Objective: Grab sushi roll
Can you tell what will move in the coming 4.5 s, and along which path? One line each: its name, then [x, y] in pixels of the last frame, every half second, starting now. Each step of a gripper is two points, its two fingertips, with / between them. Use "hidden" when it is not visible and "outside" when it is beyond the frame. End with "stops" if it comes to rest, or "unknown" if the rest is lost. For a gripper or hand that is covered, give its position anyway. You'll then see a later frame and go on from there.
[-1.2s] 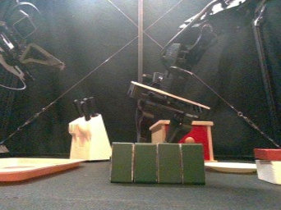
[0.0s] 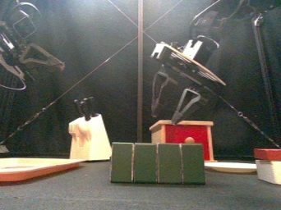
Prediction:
left gripper: [64, 65]/[62, 69] [66, 47]/[67, 54] [84, 35]/[91, 54] [119, 57]/[120, 77] [136, 83]/[135, 104] [140, 113]/[136, 133] [152, 139]/[143, 152] [147, 156]/[139, 162] [146, 161]/[138, 166] [148, 164]/[140, 167]
right gripper: [154, 117]/[173, 124] [170, 91]/[184, 101] [187, 73]/[197, 83] [196, 74]/[205, 84] [201, 75]/[209, 86] [206, 78]/[213, 89] [207, 79]/[214, 90] stops

